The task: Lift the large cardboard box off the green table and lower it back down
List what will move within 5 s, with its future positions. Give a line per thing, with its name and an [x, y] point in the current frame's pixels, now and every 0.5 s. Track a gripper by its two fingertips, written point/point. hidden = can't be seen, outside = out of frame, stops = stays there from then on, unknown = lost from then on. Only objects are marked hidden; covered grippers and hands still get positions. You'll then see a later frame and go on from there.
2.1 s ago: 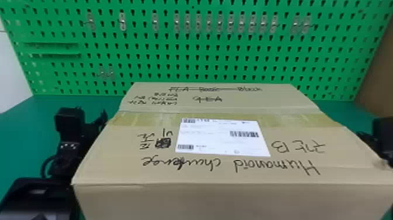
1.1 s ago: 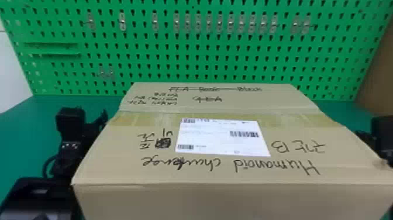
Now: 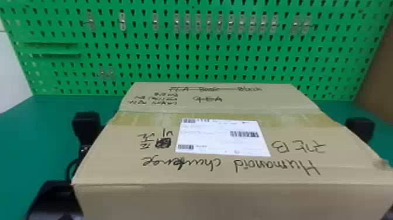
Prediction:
left gripper: [119, 112]/[85, 116] [128, 113]/[95, 116] [132, 114]/[99, 117] [134, 116]/[102, 119] [135, 115]/[104, 117] [137, 114]/[105, 116] [138, 113]/[106, 115] [138, 113]/[106, 115] [138, 109]/[107, 111] [139, 104]/[107, 106] [139, 103]/[107, 104]
right gripper: [312, 123]/[349, 124] [299, 117]/[335, 119] [290, 115]/[325, 116] [287, 116]/[321, 117] [285, 115]/[319, 116] [284, 114]/[317, 115] [283, 114]/[316, 115] [283, 114]/[316, 115] [284, 110]/[317, 111] [284, 106]/[317, 107] [285, 104]/[318, 106]

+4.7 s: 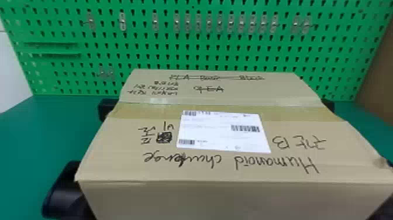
large cardboard box: [229, 154] [229, 154] [229, 153] [229, 152] [229, 150] [230, 144] [229, 137] [229, 130] [228, 125] [228, 125] [228, 133]
left gripper: [139, 103]/[107, 104] [139, 103]/[107, 104] [139, 101]/[107, 103] [139, 98]/[107, 100] [139, 95]/[107, 97] [138, 88]/[107, 90] [137, 78]/[105, 80] [135, 71]/[104, 73] [133, 66]/[102, 68] [133, 66]/[102, 68] [135, 72]/[104, 74]
right gripper: [284, 104]/[317, 106] [285, 104]/[318, 106] [285, 103]/[318, 104] [284, 100]/[317, 101] [283, 96]/[316, 97] [285, 89]/[318, 91] [286, 79]/[320, 80] [288, 72]/[322, 73] [289, 69]/[323, 70] [289, 69]/[323, 70] [287, 75]/[321, 77]

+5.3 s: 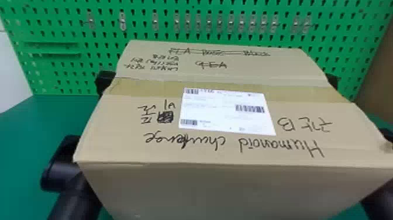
large cardboard box: [228, 138] [230, 146] [230, 152] [231, 155] stops
left gripper: [136, 76]/[105, 78] [138, 87]/[106, 89] [139, 94]/[107, 96] [139, 99]/[107, 100] [138, 102]/[106, 104] [133, 102]/[101, 104] [126, 104]/[93, 105] [115, 105]/[80, 105] [101, 103]/[66, 103] [90, 101]/[55, 102] [86, 100]/[50, 101]
right gripper: [286, 80]/[320, 81] [286, 92]/[319, 93] [287, 99]/[321, 100] [289, 104]/[323, 105] [291, 109]/[325, 110] [299, 112]/[334, 113] [316, 118]/[353, 119] [342, 125]/[382, 126] [357, 131]/[392, 132] [365, 134]/[392, 135] [369, 134]/[392, 135]

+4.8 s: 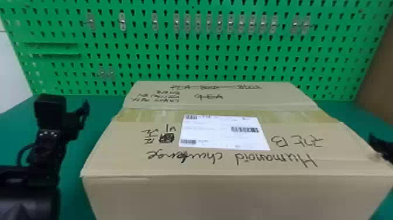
right gripper: [370, 134]/[392, 135] [368, 133]/[392, 135] [368, 133]/[392, 134] [367, 132]/[392, 133] [366, 132]/[392, 133] [366, 132]/[392, 133] [366, 132]/[392, 133] [367, 132]/[392, 133] [366, 131]/[392, 133] [363, 131]/[392, 132] [360, 131]/[392, 132]

